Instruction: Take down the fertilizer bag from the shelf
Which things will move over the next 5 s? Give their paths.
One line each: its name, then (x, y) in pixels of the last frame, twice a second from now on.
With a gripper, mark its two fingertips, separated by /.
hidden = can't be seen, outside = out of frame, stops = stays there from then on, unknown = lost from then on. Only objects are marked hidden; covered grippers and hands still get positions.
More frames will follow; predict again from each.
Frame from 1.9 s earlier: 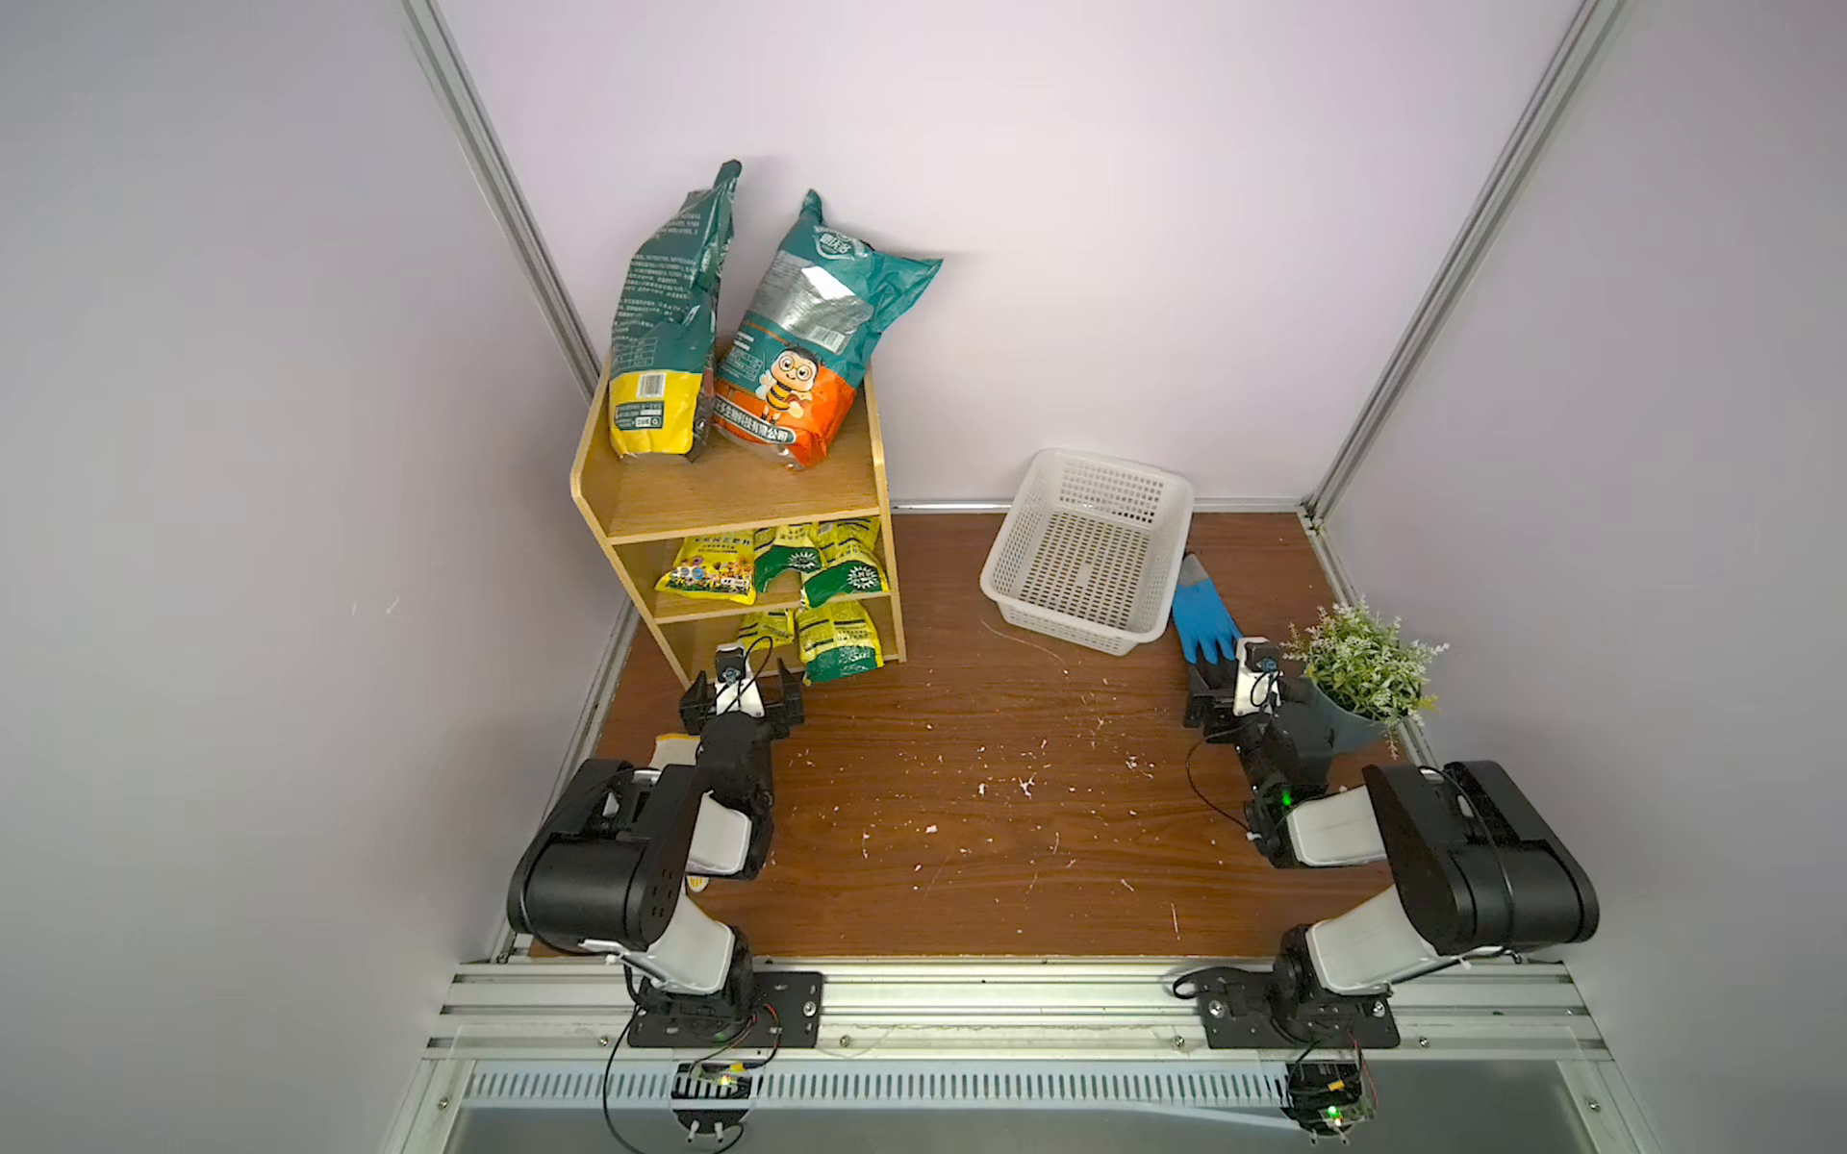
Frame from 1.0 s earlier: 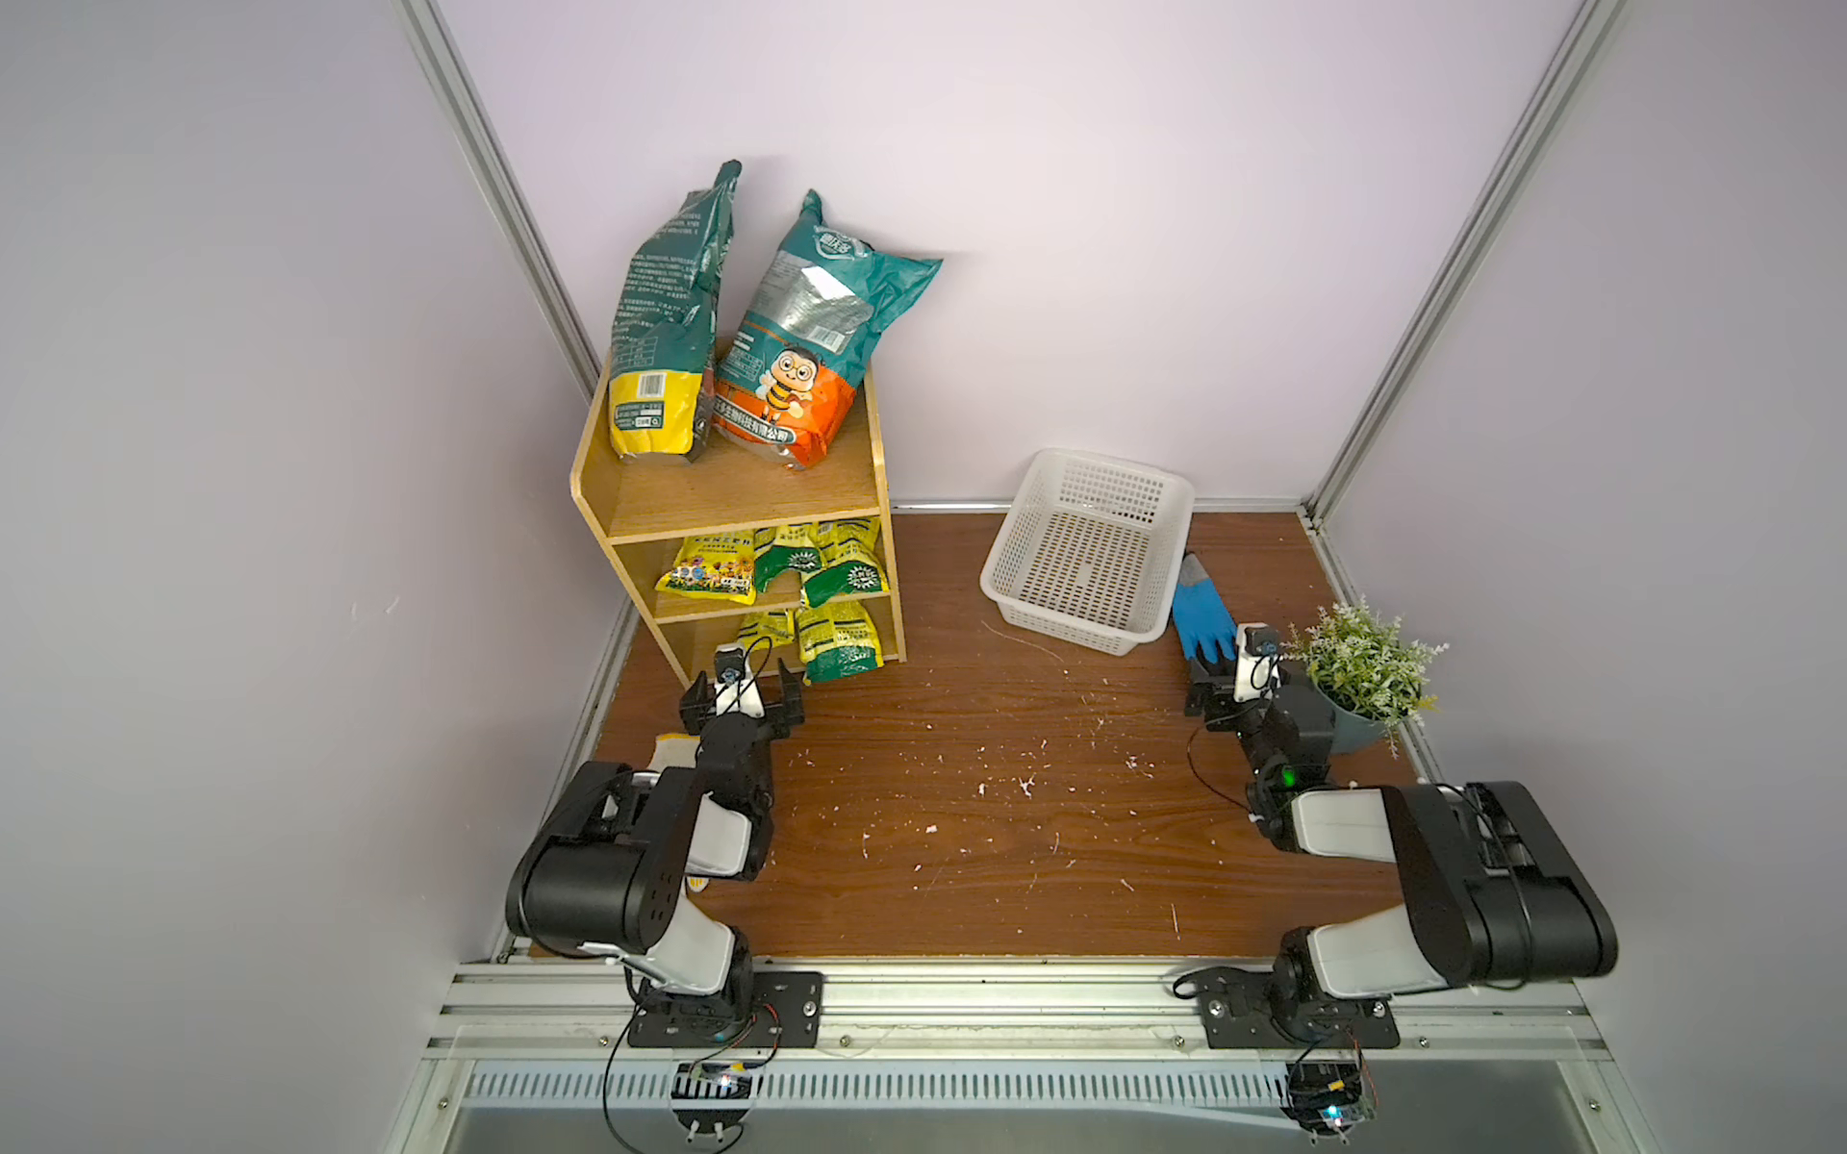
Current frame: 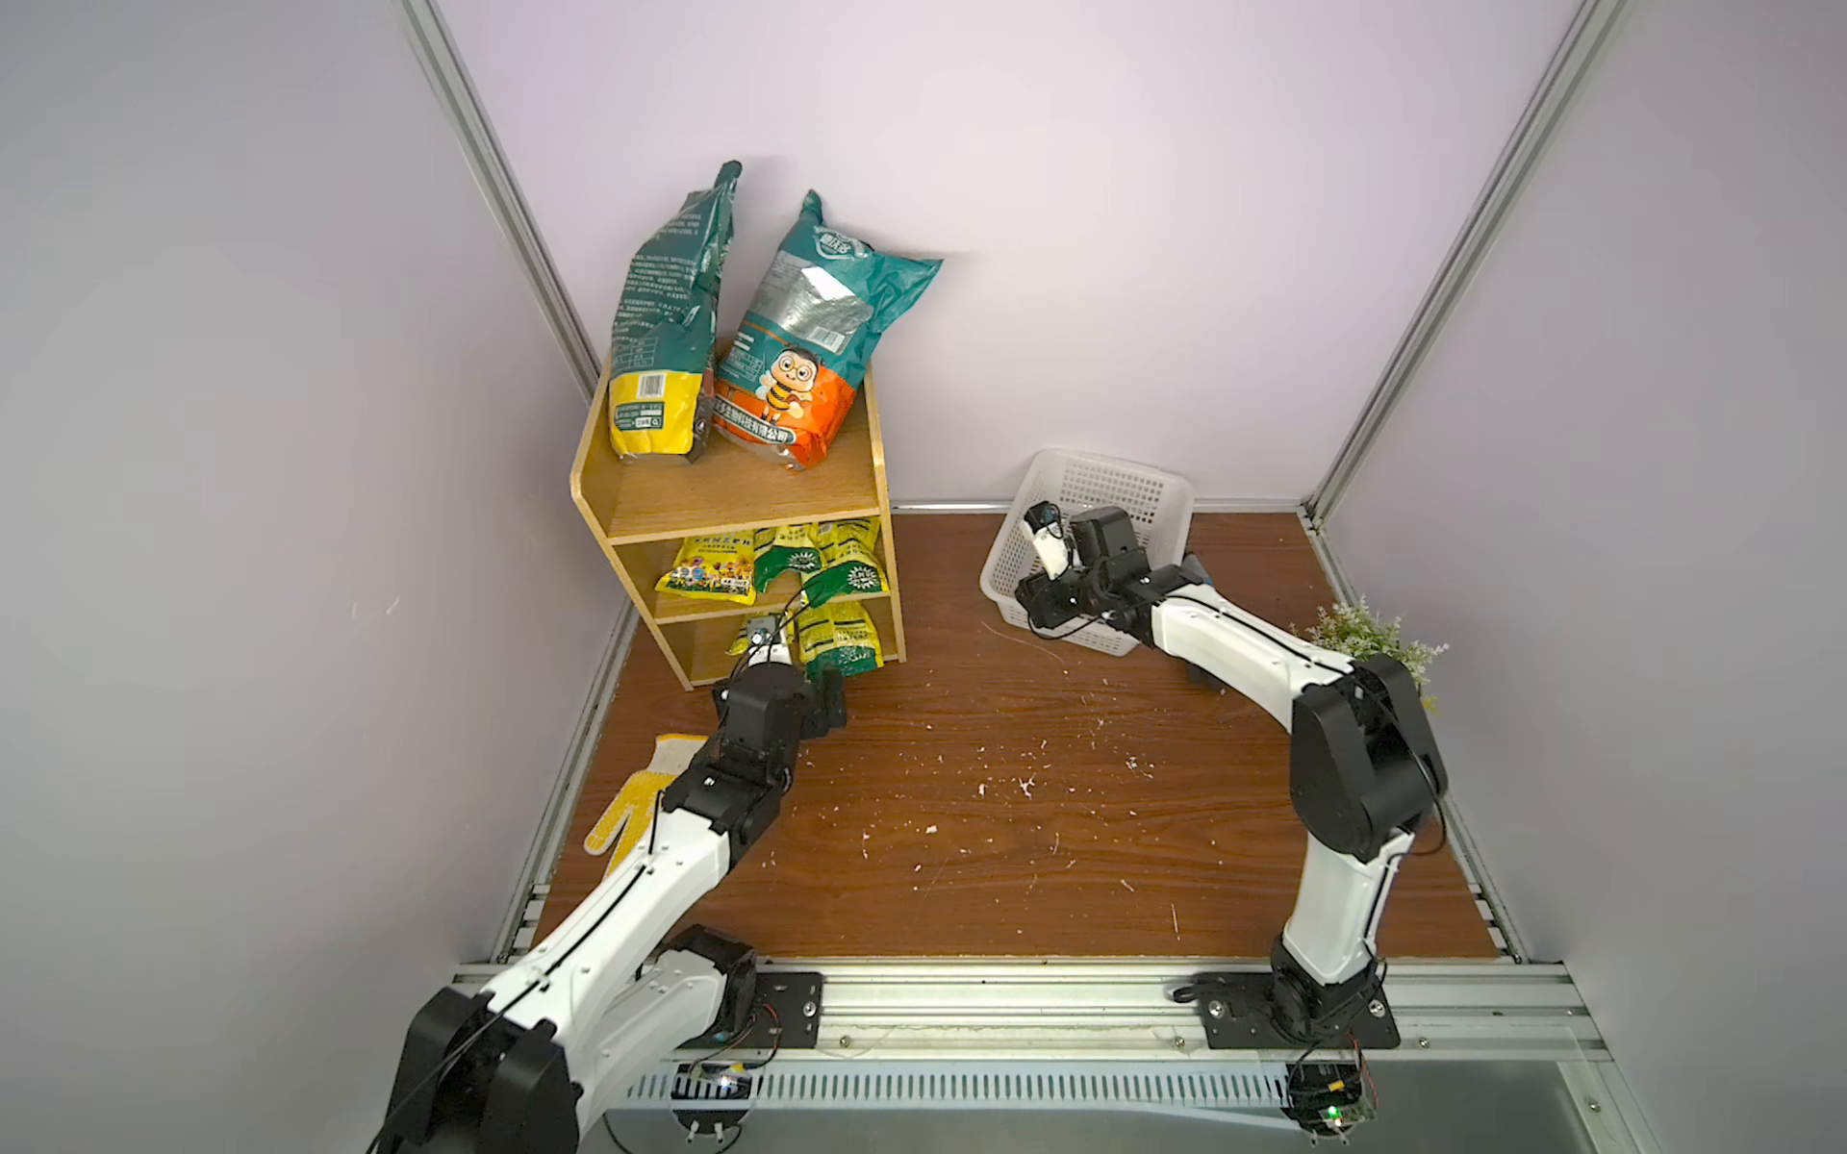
white plastic basket: (1088, 548) (1127, 565) (1107, 615) (1043, 684) (1030, 698) stops
wooden shelf: (745, 519) (745, 519) (745, 519) (745, 519) (745, 519) (746, 518) (749, 516) (750, 516) (755, 514) (781, 510) (794, 508)
small green and yellow packet: (843, 563) (843, 563) (843, 563) (843, 563) (843, 563) (844, 561) (848, 558) (849, 557) (849, 554) (883, 554) (901, 554)
robot's left gripper: (756, 674)/(831, 665) (735, 669)/(809, 659) (731, 668)/(806, 656) (724, 671)/(798, 657) stops
robot's right gripper: (1016, 591)/(1049, 574) (1014, 607)/(1029, 594) (987, 663)/(994, 653) (922, 791)/(956, 728) (861, 604)/(915, 560) (888, 555)/(910, 543) (893, 553)/(933, 529) (889, 550)/(936, 520) (871, 519)/(893, 507) (927, 505)/(936, 500) (919, 531)/(963, 499)

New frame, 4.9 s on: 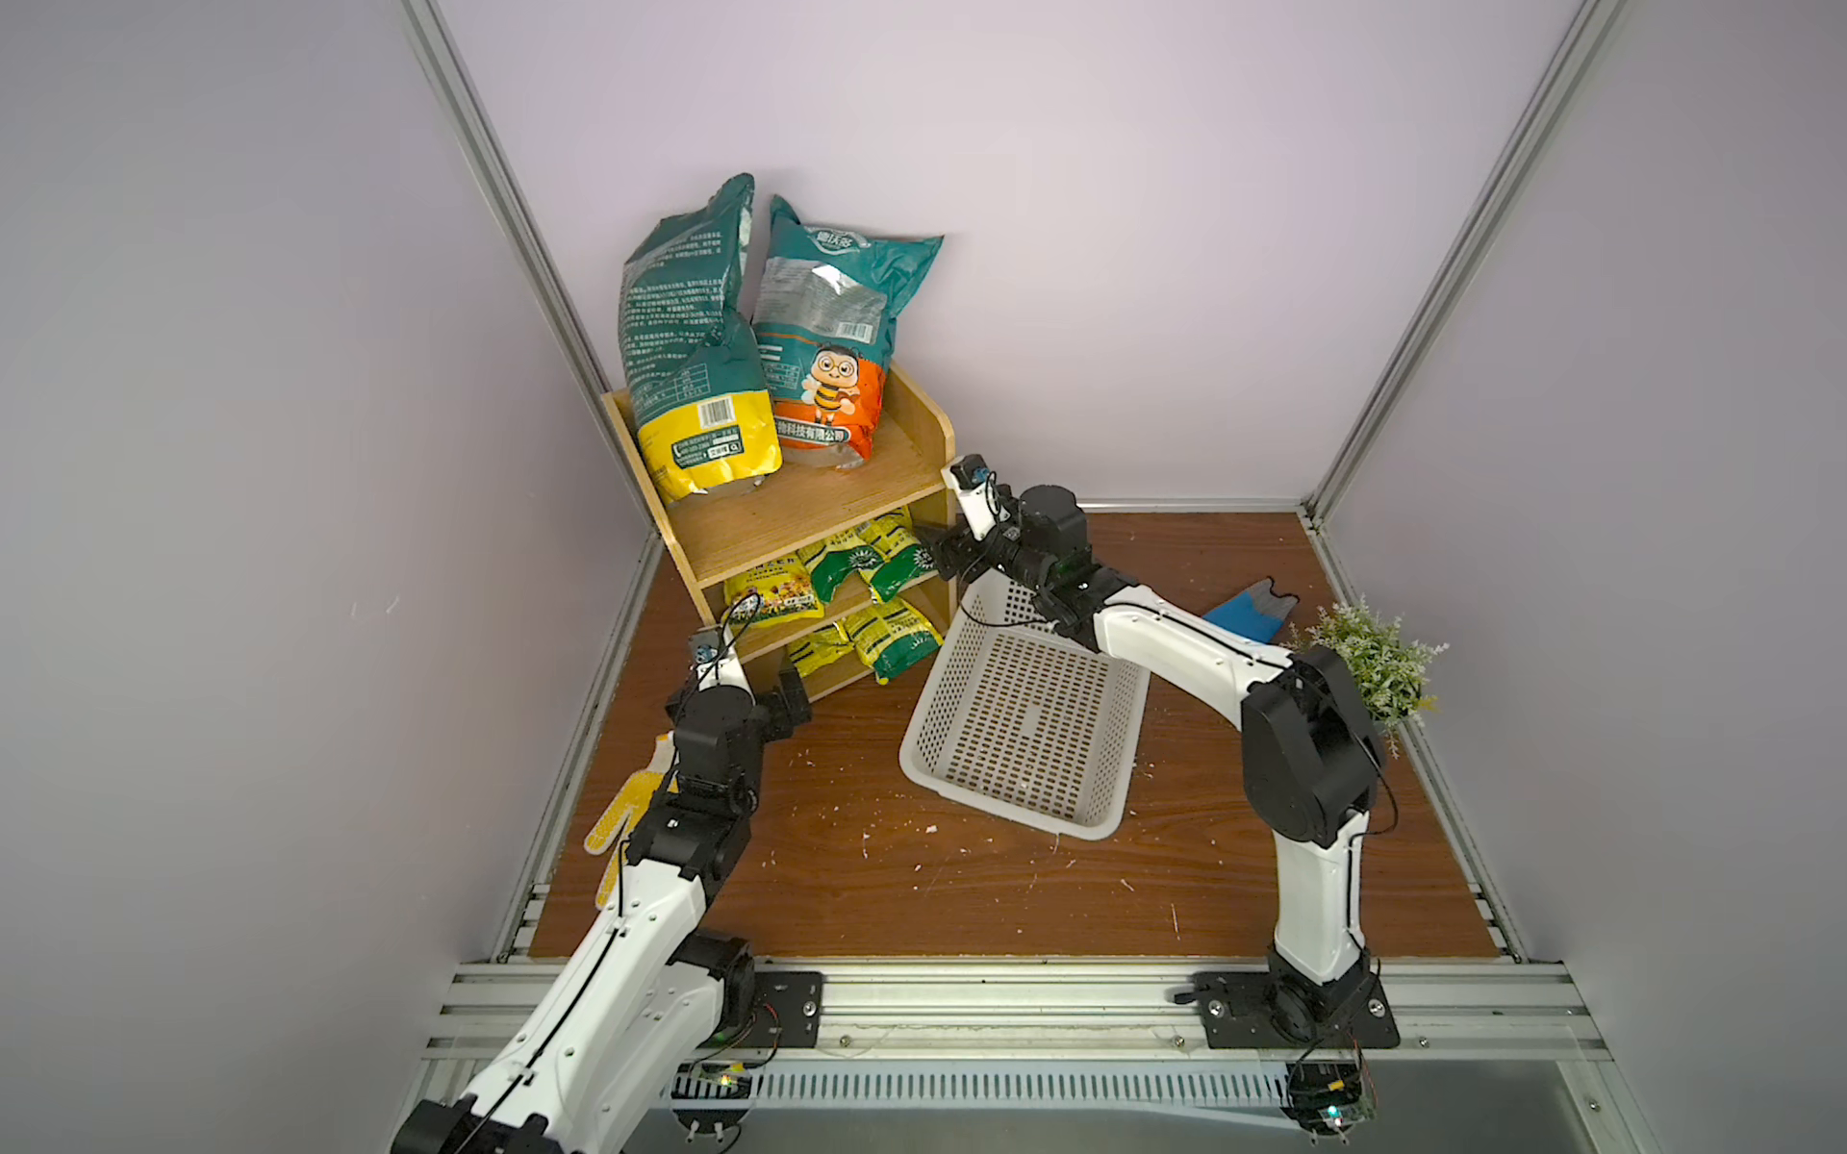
large teal and yellow fertilizer bag: (696, 346) (696, 346) (696, 346) (693, 346) (690, 346) (736, 369) (785, 394) (790, 402) (777, 398) stops
robot's left gripper: (710, 674)/(786, 656) (755, 654)/(826, 646) (761, 650)/(833, 647) (757, 645)/(830, 643) (753, 645)/(827, 642) (747, 645)/(821, 640) (736, 616)/(807, 605) (742, 565)/(810, 551) (738, 570)/(806, 554) (736, 586)/(803, 568) (726, 613)/(796, 597)
robot's right gripper: (915, 527)/(959, 494) (857, 416)/(907, 379) (762, 476)/(798, 451) (740, 478)/(770, 457) (757, 443)/(764, 439) (767, 478)/(767, 477) (800, 575)/(808, 568) (813, 499)/(853, 467) (791, 404)/(829, 377) (781, 425)/(800, 416) (805, 414)/(806, 413)

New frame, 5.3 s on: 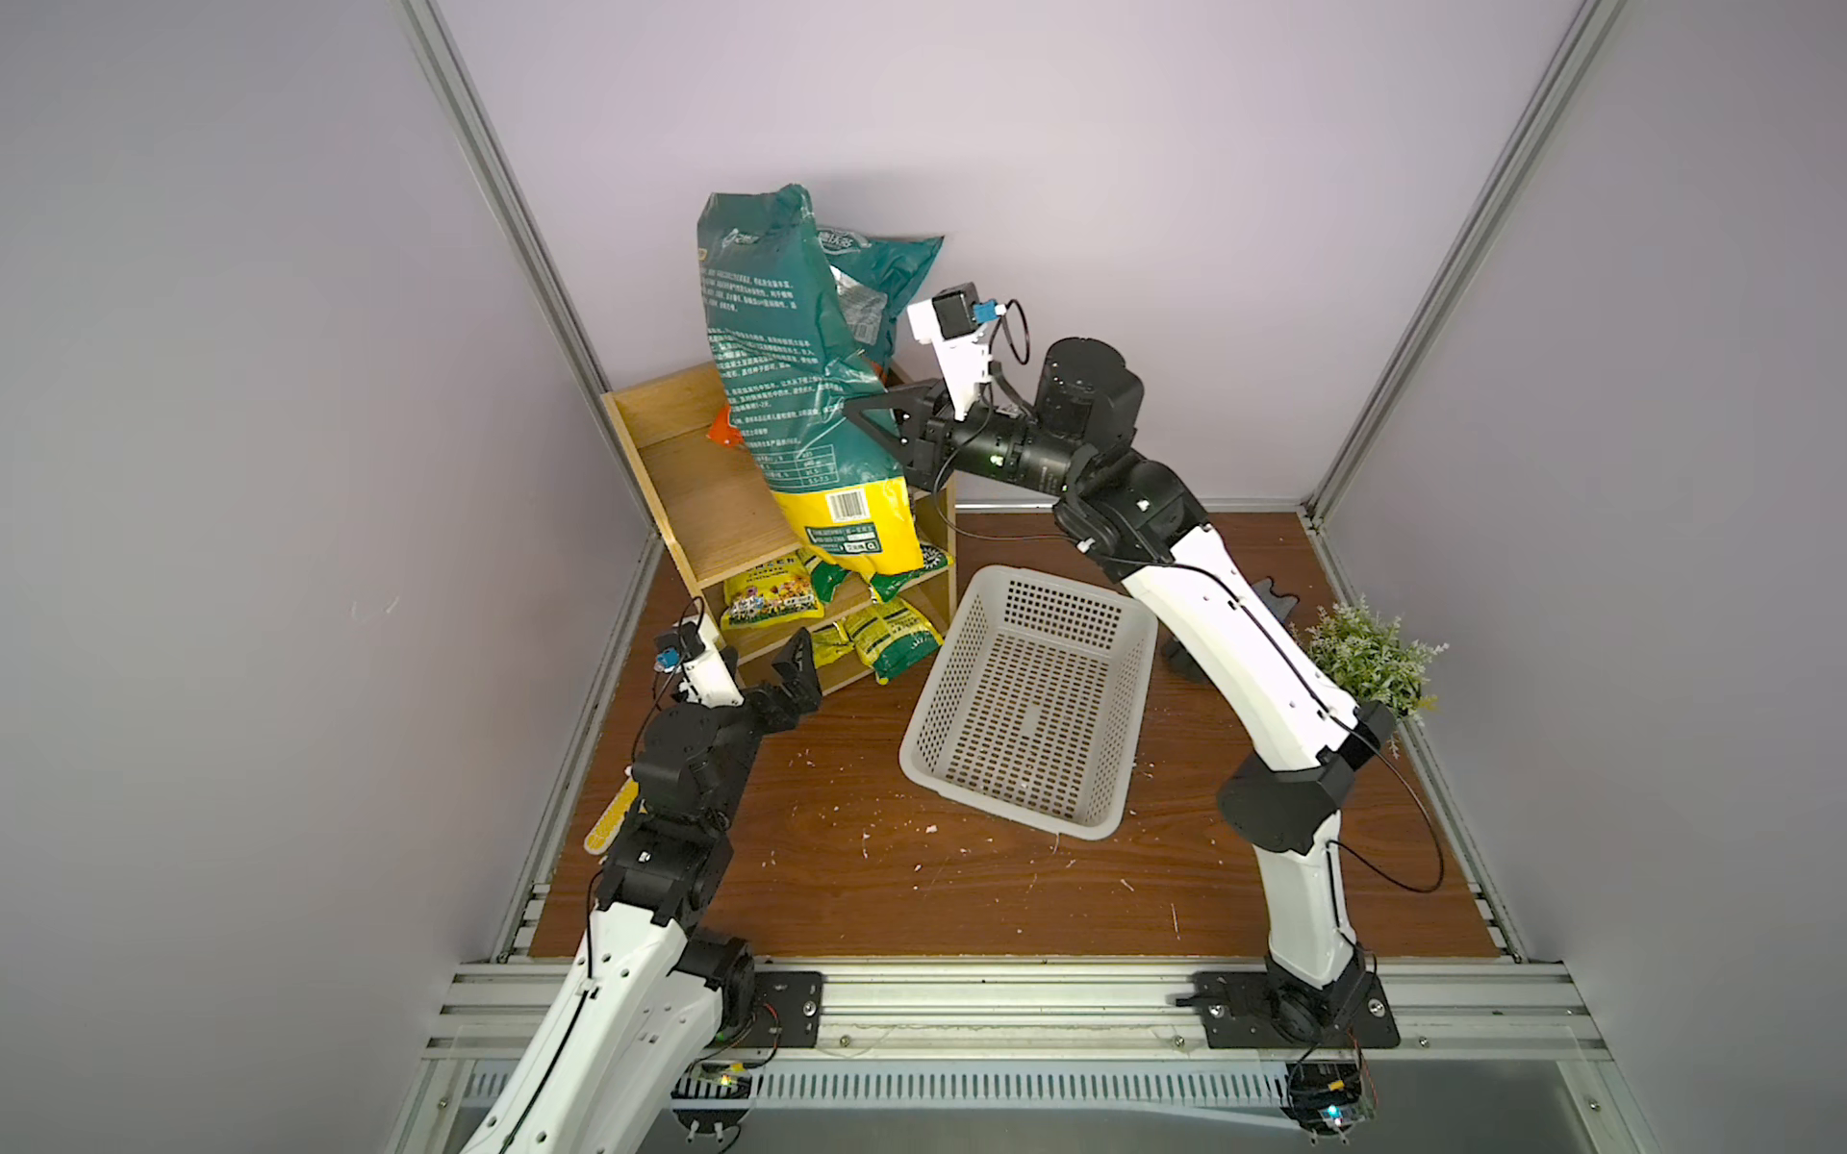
large teal and yellow fertilizer bag: (797, 378) (973, 502) (1032, 584) (1020, 595) (1028, 602) (996, 629) (982, 633) (998, 620) (1047, 588) (1074, 571) (1056, 570)
robot's left gripper: (738, 647)/(805, 632) (795, 662)/(857, 654) (854, 717)/(913, 710) (894, 718)/(940, 711) (910, 724)/(942, 719) (901, 709)/(931, 708) (893, 705)/(924, 703) (892, 705)/(924, 704) (890, 705)/(923, 704) (883, 705)/(920, 704) (860, 677)/(918, 675)
robot's right gripper: (850, 396)/(851, 395) (1012, 504)/(1013, 503) (1067, 582)/(1067, 582) (1059, 611)/(1060, 611) (1104, 591)/(1118, 584) (1064, 607)/(1092, 580) (1010, 710)/(1054, 639) (1001, 635)/(1002, 634) (1102, 554)/(1103, 553) (1159, 538)/(1159, 538) (1125, 499)/(1169, 499)

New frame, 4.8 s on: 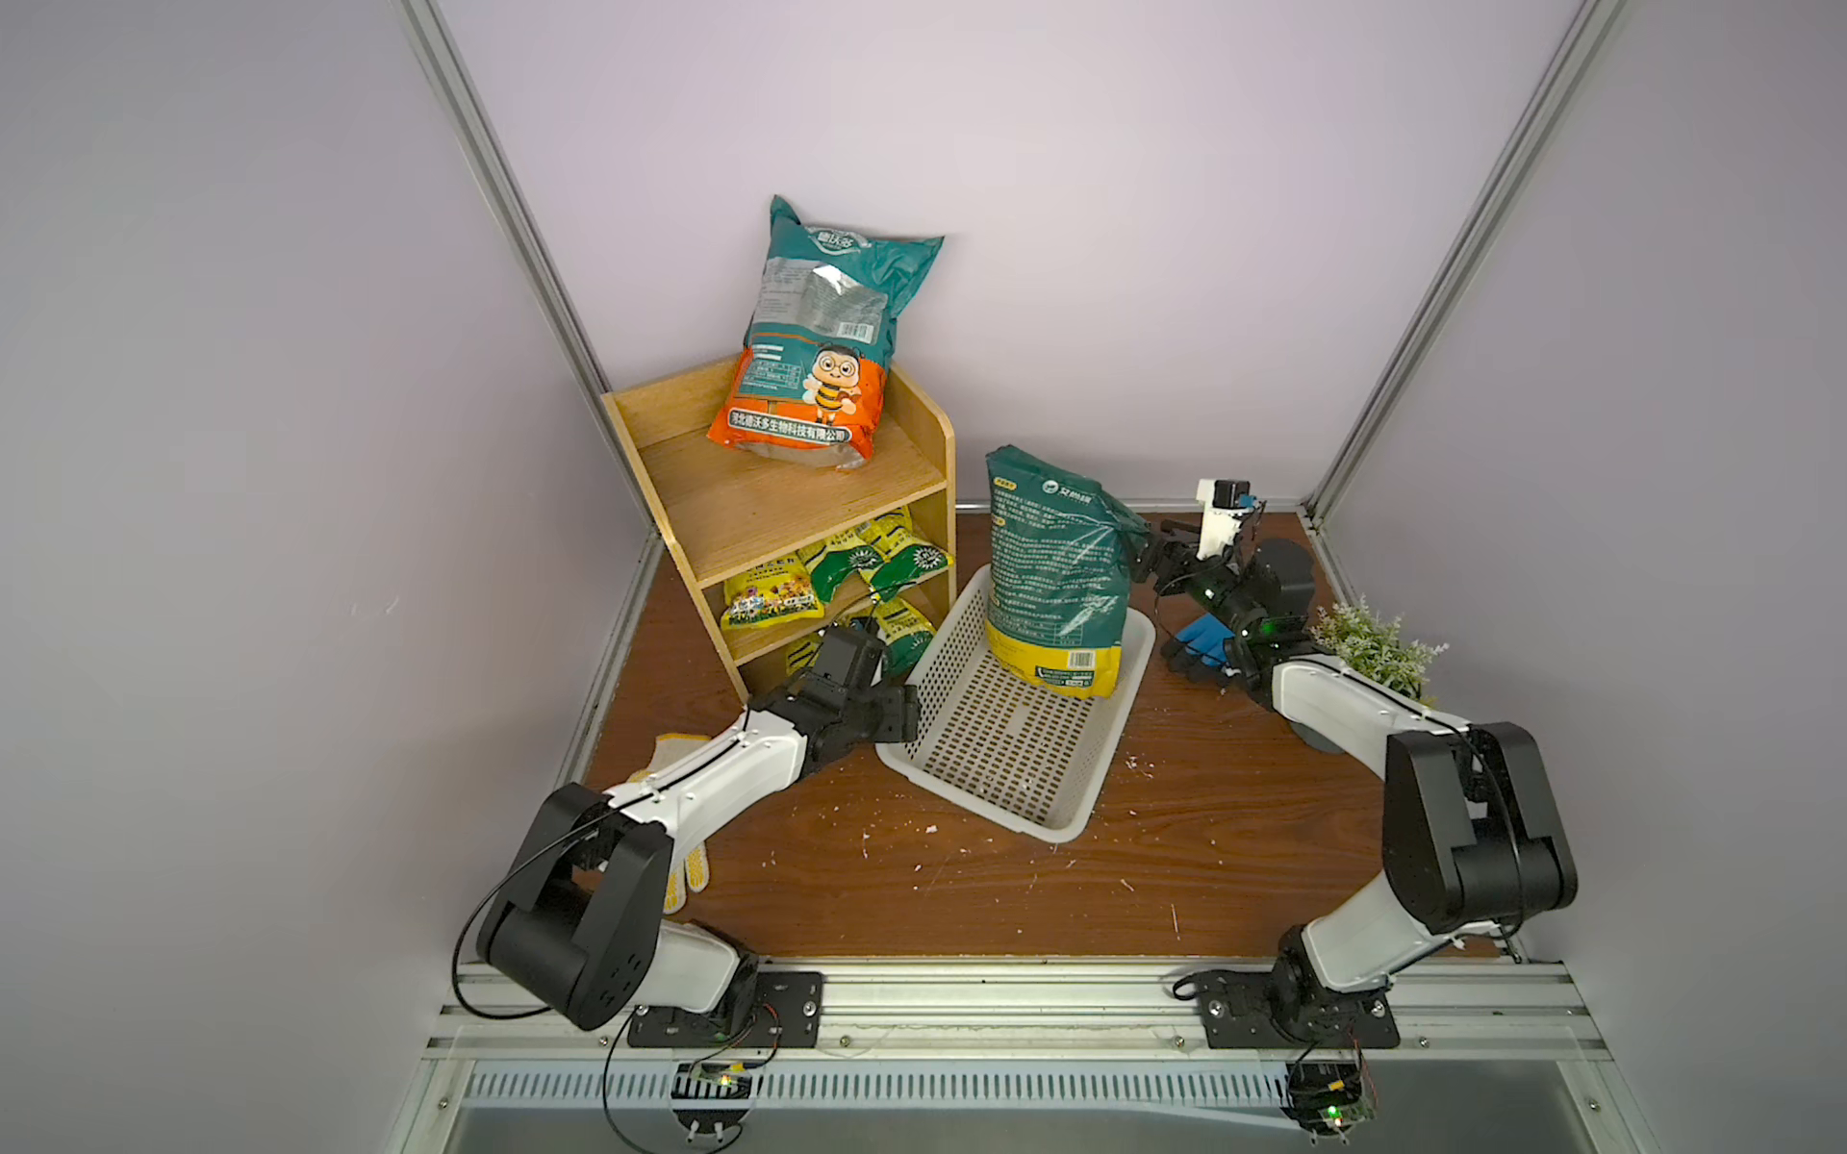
large teal and orange fertilizer bag: (825, 340) (825, 340) (825, 340) (825, 340) (825, 340) (825, 340) (818, 338) (814, 358) (797, 401) (791, 418) (788, 418)
robot's left gripper: (868, 707)/(918, 705) (855, 621)/(919, 620) (868, 530)/(944, 535) (752, 504)/(829, 481) (749, 540)/(825, 520) (742, 568)/(817, 551) (738, 576)/(814, 558) (729, 577)/(806, 558) (714, 581)/(792, 560) stops
robot's right gripper: (1124, 523)/(1165, 520) (1141, 469)/(1189, 464) (1072, 464)/(1114, 442) (892, 470)/(919, 450) (837, 431)/(859, 426) (850, 462)/(886, 457) (839, 436)/(853, 434) (835, 471)/(835, 471) (794, 532)/(831, 515) (818, 406)/(859, 401) (810, 415)/(848, 420)

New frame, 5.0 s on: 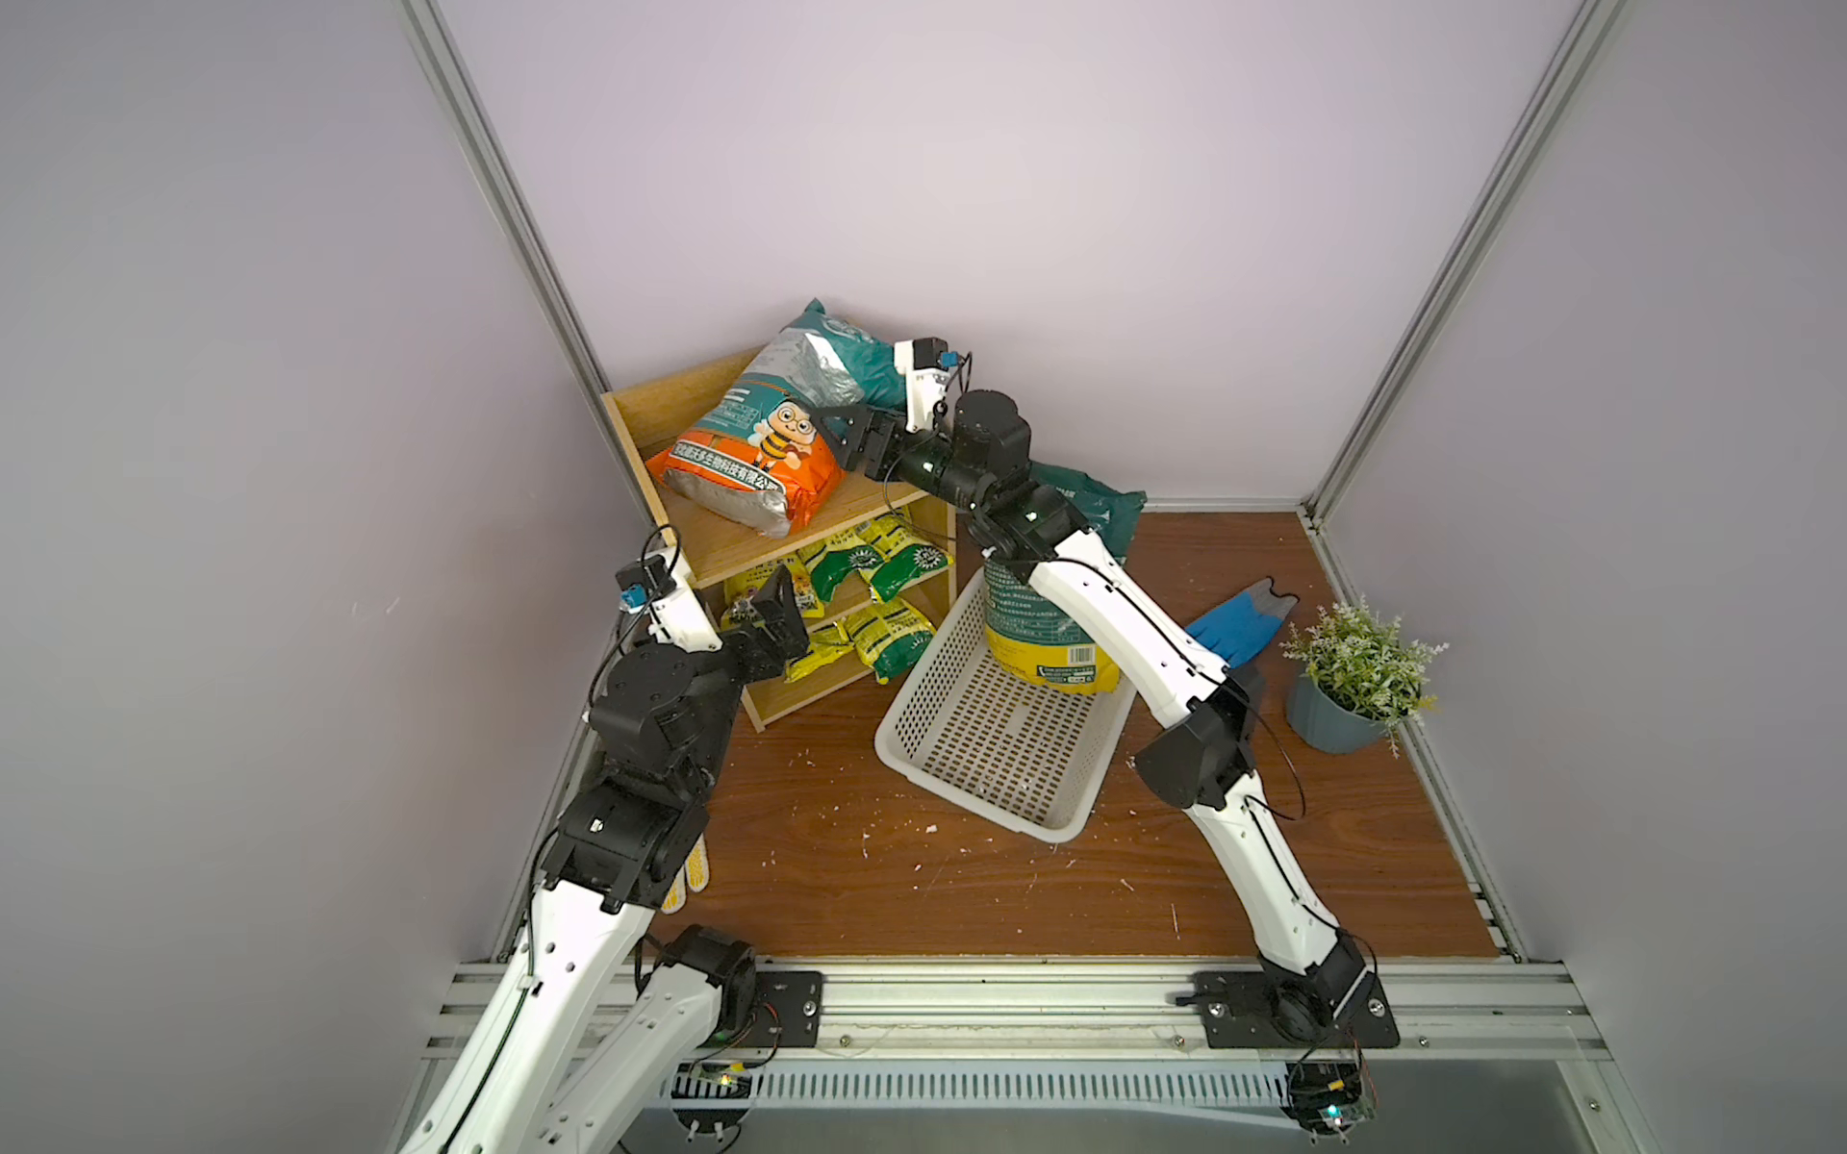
large teal and orange fertilizer bag: (788, 418) (776, 415) (778, 415) (812, 409) (919, 508) (1007, 627) (1027, 655) (1044, 654) (1053, 665) stops
robot's left gripper: (705, 590)/(784, 568) (708, 596)/(786, 575) (707, 598)/(785, 577) (717, 602)/(795, 581) (712, 595)/(790, 574) (812, 629)/(880, 619) (835, 690)/(898, 676) (898, 683)/(957, 672) (914, 692)/(975, 683) (843, 695)/(908, 680) (814, 722)/(879, 705)
robot's right gripper: (810, 415)/(848, 420) (801, 417)/(832, 428) (812, 422)/(813, 422) (836, 409)/(838, 407) (965, 468)/(967, 464) (1042, 671)/(1044, 668) (1045, 640)/(1047, 637) (1064, 681)/(1111, 626) (1052, 554)/(1100, 494) (1023, 588)/(1049, 553) (1033, 569)/(1034, 569)

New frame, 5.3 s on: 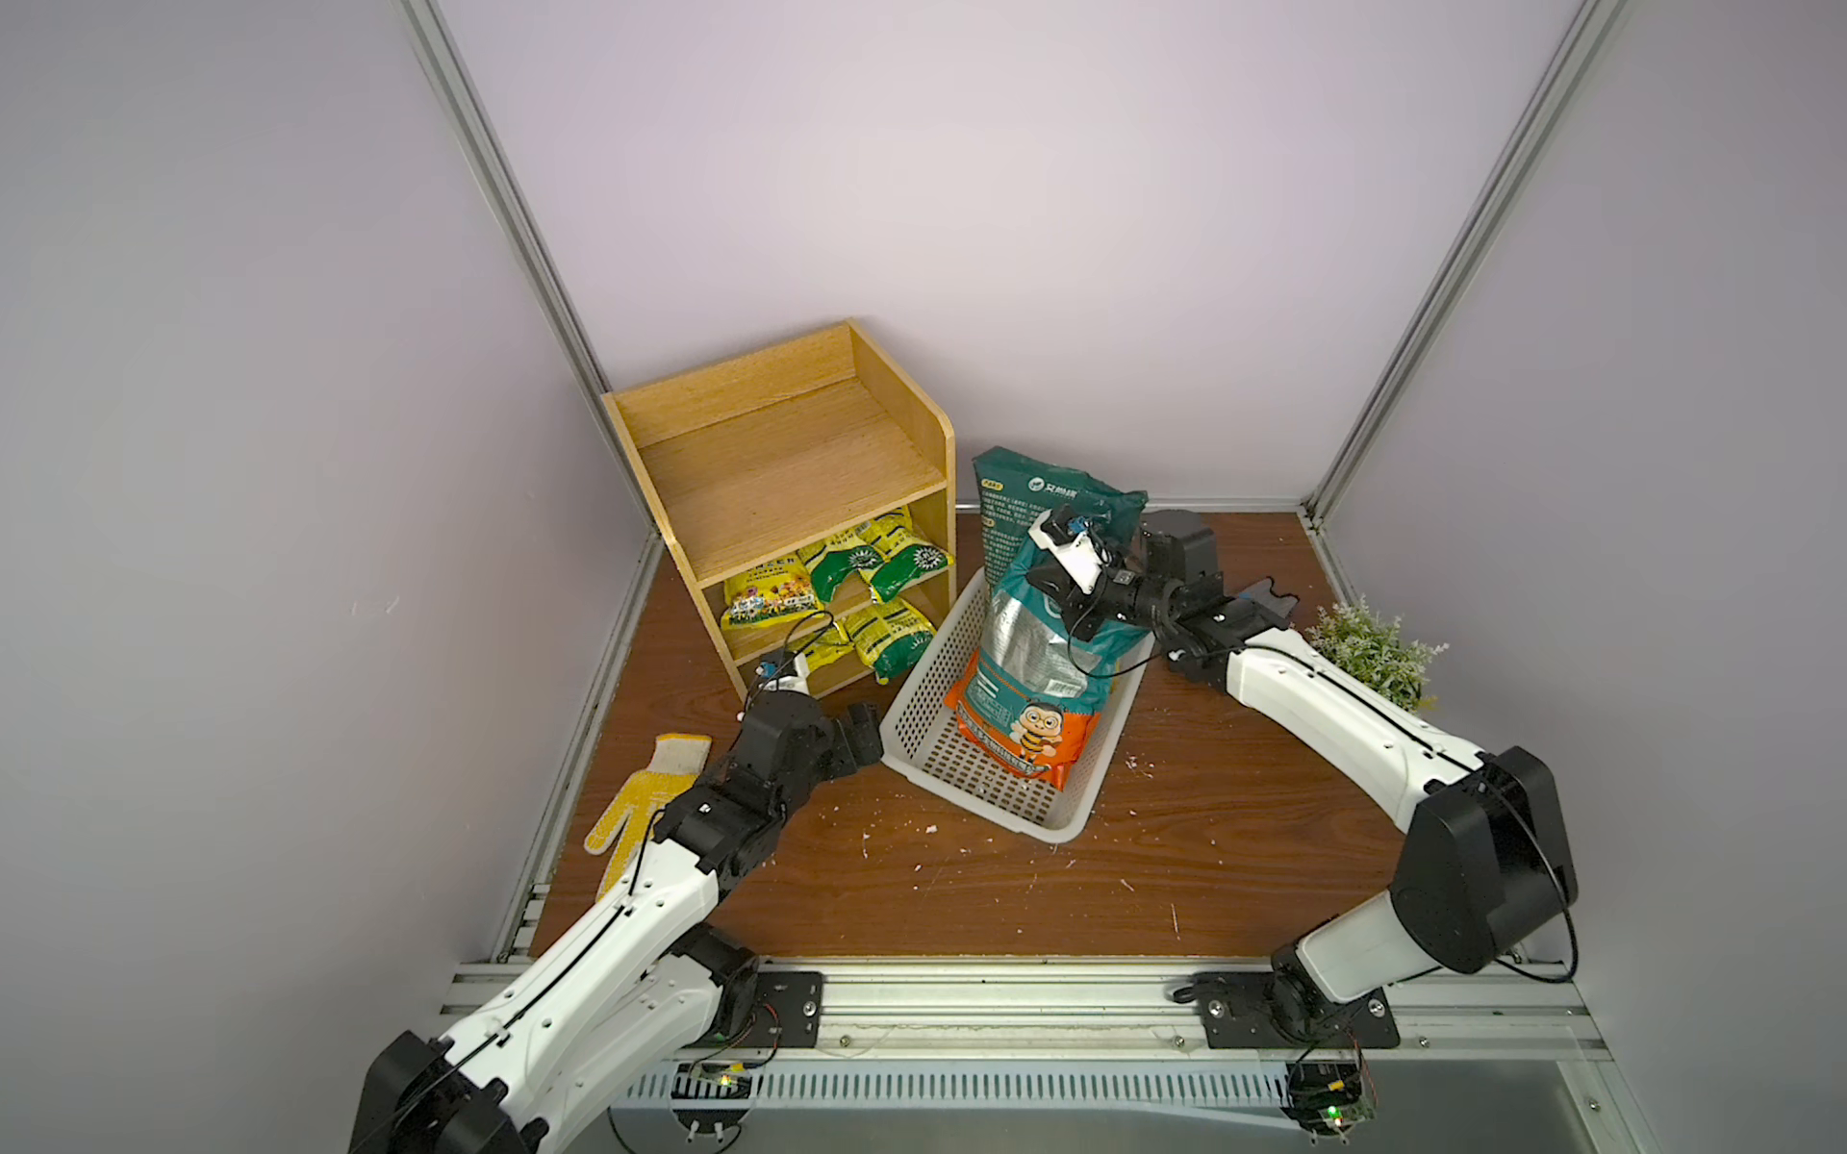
small green and yellow packet: (903, 554) (903, 554) (903, 554) (903, 554) (914, 563) (935, 586) (956, 618) (959, 647) stops
robot's left gripper: (812, 725)/(877, 707) (790, 769)/(851, 744) (782, 759)/(837, 729) stops
robot's right gripper: (1029, 572)/(1030, 571) (1031, 529)/(1063, 502) (914, 585)/(936, 582) (893, 578)/(915, 584) (915, 578)/(916, 578) (949, 554)/(950, 554) (960, 594)/(961, 594) (955, 630)/(955, 630) (933, 636)/(956, 620) (880, 584)/(902, 576) (856, 589)/(881, 590)

